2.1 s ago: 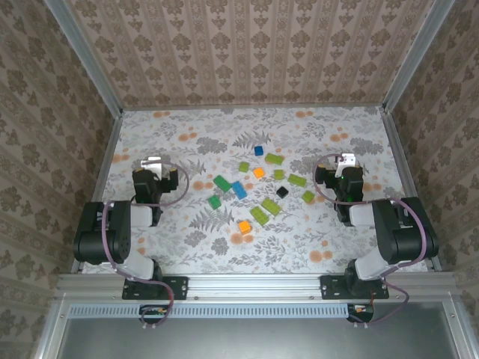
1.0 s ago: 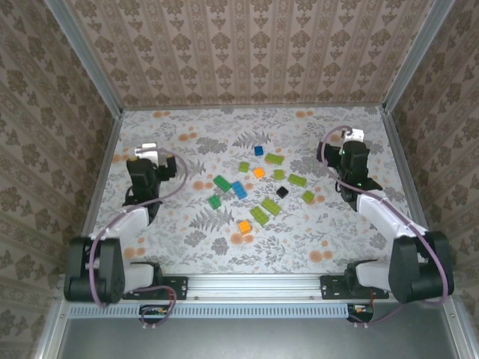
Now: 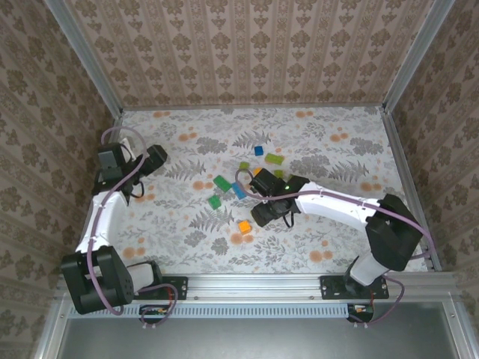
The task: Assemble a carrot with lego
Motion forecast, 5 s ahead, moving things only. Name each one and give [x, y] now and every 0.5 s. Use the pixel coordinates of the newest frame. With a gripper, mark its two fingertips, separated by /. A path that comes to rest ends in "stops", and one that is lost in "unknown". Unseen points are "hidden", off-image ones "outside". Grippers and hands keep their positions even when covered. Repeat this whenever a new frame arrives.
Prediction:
long lime green lego brick: hidden hidden hidden [259, 215] hidden hidden hidden hidden hidden hidden [244, 225]
robot's right gripper: [261, 217]/[276, 207] [258, 220]/[271, 211] [257, 220]/[268, 213] [256, 220]/[264, 214] [254, 219]/[263, 213] [254, 219]/[261, 214] [254, 218]/[261, 214] [247, 230]/[255, 226] [244, 230]/[251, 226] [241, 228]/[249, 224] [240, 227]/[248, 223]

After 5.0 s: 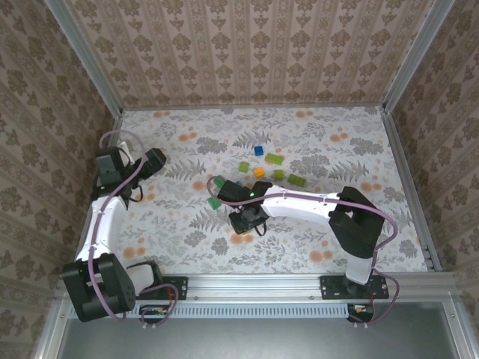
long lime green lego brick: hidden hidden hidden [271, 206] [271, 206] [271, 206] [271, 206] [271, 206] [271, 206] [266, 207] [254, 215]
robot's right gripper: [240, 227]/[248, 223] [239, 227]/[247, 223] [240, 227]/[248, 222] [248, 225]/[255, 219] [247, 230]/[259, 219] [258, 203]/[273, 195] [264, 206]/[277, 198] [265, 208]/[276, 201] [267, 207]/[274, 203] [259, 210]/[266, 206] [247, 219]/[254, 214]

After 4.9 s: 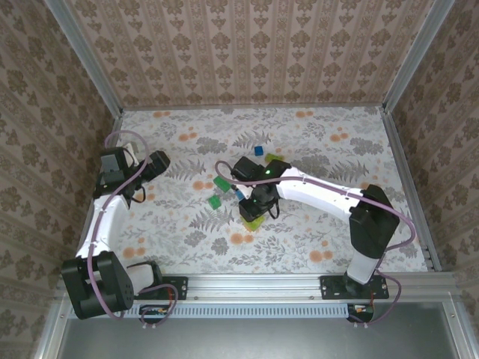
orange square lego brick: [249, 224] [249, 224] [249, 224] [249, 224] [249, 224] [249, 224] [249, 224] [249, 225] [259, 223] stops
long lime green lego brick: [250, 221] [250, 221] [250, 221] [250, 221] [250, 221] [250, 221] [250, 222] [249, 223] [259, 221] stops
long lime green lego brick: [254, 215] [253, 216] [251, 217] [251, 218] [251, 218] [250, 219] [250, 220] [249, 221] [260, 219] stops
robot's right gripper: [248, 217]/[255, 212] [245, 222]/[252, 217] [245, 220]/[251, 215] [245, 221]/[252, 215] [245, 221]/[252, 215] [245, 222]/[251, 216] [245, 223]/[251, 218] [244, 223]/[251, 218] [253, 220]/[259, 215] [258, 218]/[265, 214] [257, 218]/[264, 213]

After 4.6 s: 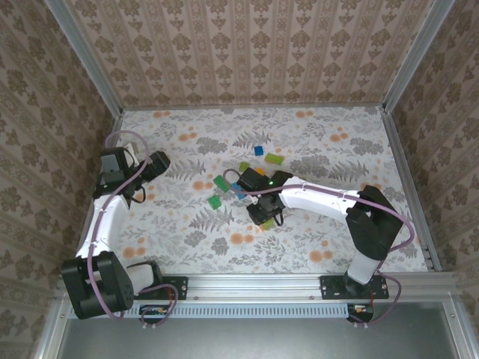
robot's right gripper: [258, 218]/[265, 214] [256, 218]/[263, 214] [252, 220]/[259, 214] [249, 220]/[262, 211] [271, 194]/[285, 186] [278, 196]/[291, 189] [276, 196]/[288, 190] [277, 196]/[286, 191] [277, 195]/[284, 192] [268, 206]/[275, 202] [263, 216]/[269, 212]

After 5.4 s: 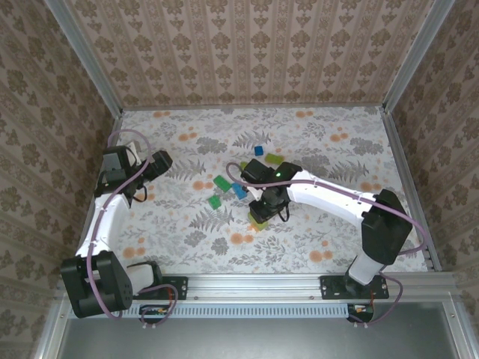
robot's left gripper: [147, 172]/[167, 159] [147, 172]/[167, 159] [147, 172]/[167, 159] [148, 172]/[167, 159] [147, 170]/[167, 158] [147, 170]/[167, 158] [147, 170]/[167, 158] [147, 170]/[167, 158] [151, 169]/[170, 158] [157, 168]/[177, 158] [157, 165]/[177, 156]
robot's right gripper: [259, 218]/[266, 214] [256, 219]/[263, 214] [255, 218]/[262, 214] [256, 219]/[263, 215] [256, 219]/[263, 215] [256, 220]/[262, 216] [255, 221]/[261, 215] [254, 225]/[264, 213] [259, 208]/[274, 193] [297, 181]/[316, 174] [289, 181]/[305, 171]

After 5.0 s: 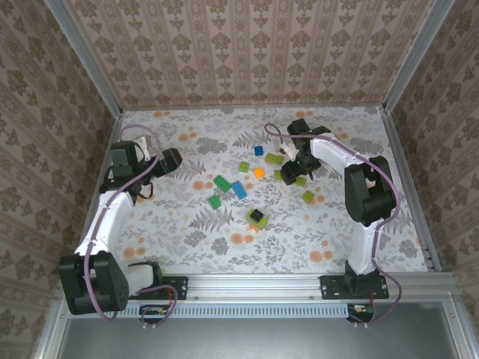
long lime green lego brick: [297, 180] [297, 180] [298, 180] [287, 187] [277, 194] [270, 201] [263, 208] [259, 212] stops
robot's right gripper: [289, 181]/[305, 172] [290, 184]/[304, 175] [292, 184]/[301, 179] [293, 185]/[299, 182] [274, 194]/[281, 190] [261, 208]/[266, 203] [257, 215]/[262, 209] [255, 215]/[260, 210] stops

